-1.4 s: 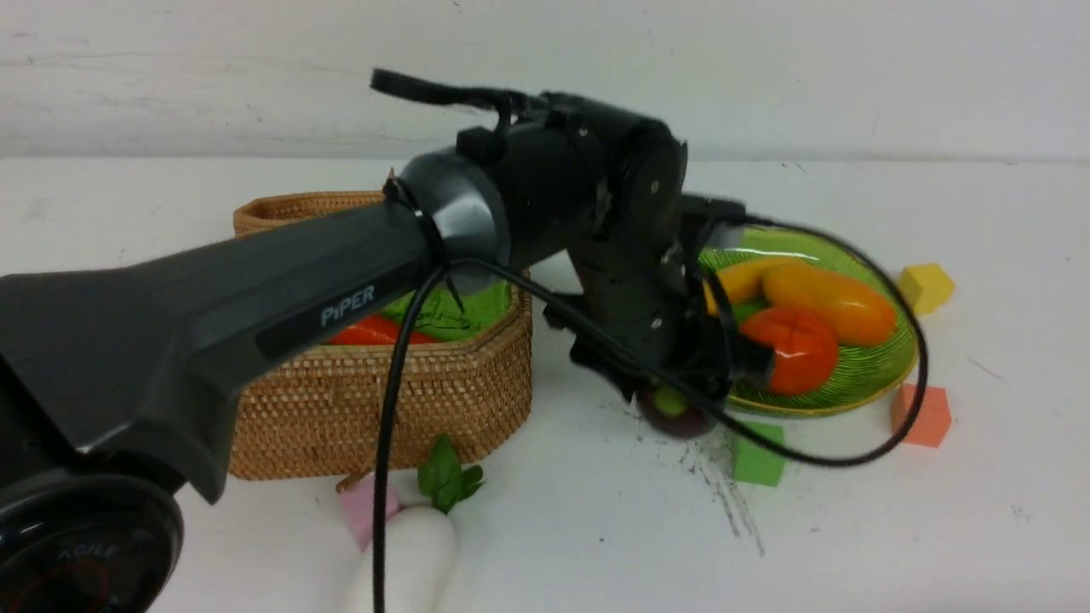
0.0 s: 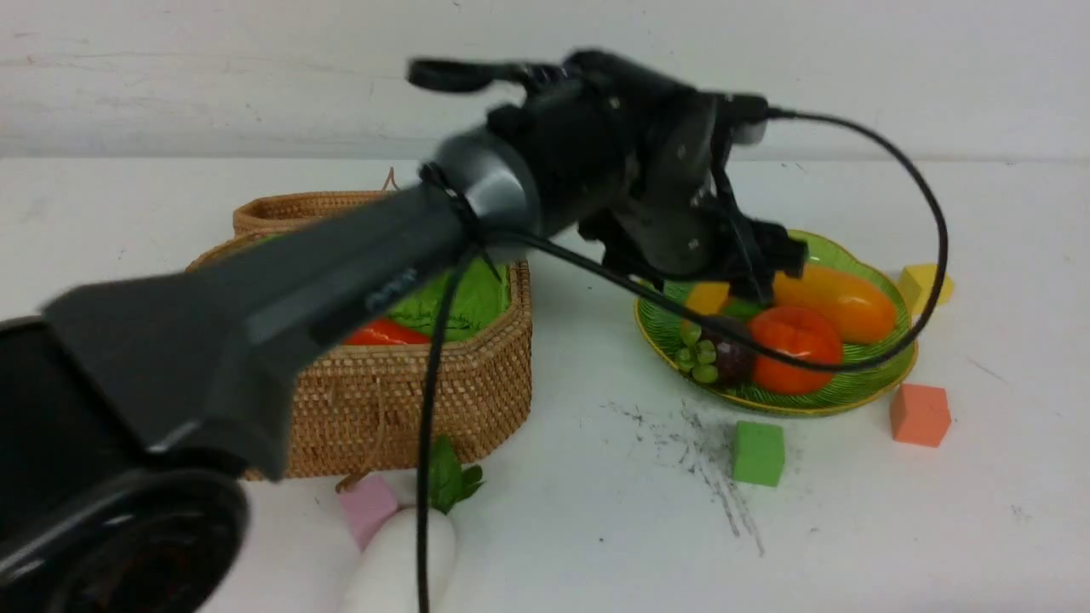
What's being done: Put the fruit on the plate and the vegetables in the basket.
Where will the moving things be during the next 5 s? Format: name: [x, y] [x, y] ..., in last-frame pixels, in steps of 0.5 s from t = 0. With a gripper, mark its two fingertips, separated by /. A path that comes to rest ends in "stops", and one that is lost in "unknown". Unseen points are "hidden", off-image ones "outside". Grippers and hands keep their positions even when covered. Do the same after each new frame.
white radish with green leaves: [410, 550] [410, 550] [410, 550] [418, 550] [453, 549] [418, 457] [312, 253] [334, 193] [342, 298] stops
robot's left gripper: [676, 271]/[759, 288] [496, 253]/[595, 286] [322, 581]/[426, 597] [346, 594]/outside outside [400, 610]/outside [233, 313]/[299, 322] [299, 286]/[355, 296] [262, 266]/[362, 275] outside outside

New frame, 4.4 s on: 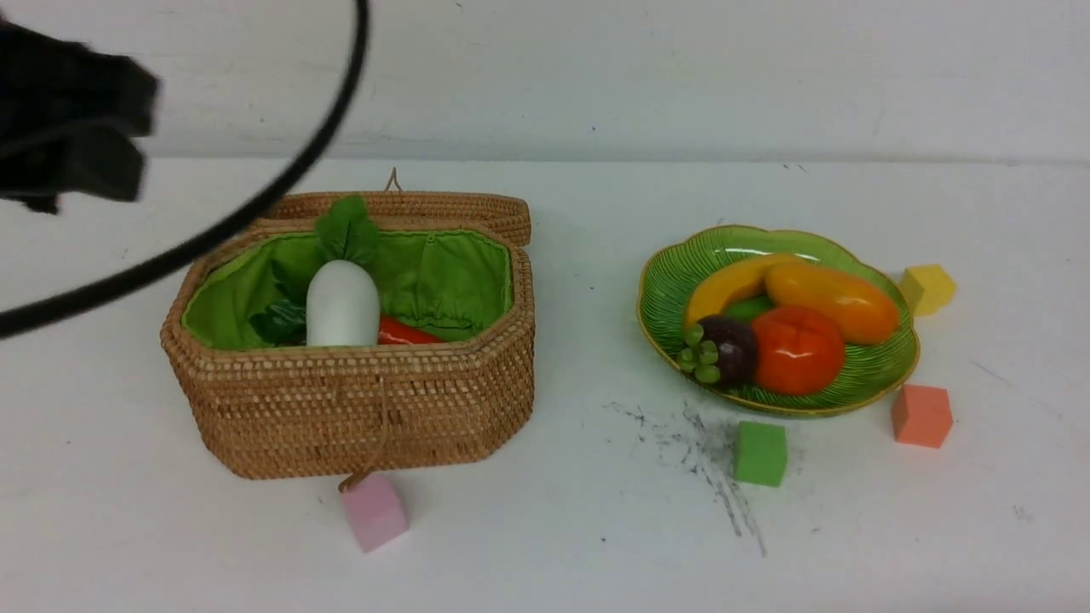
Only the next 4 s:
robot's left gripper: [39, 178]/[114, 179] outside outside outside outside outside stops

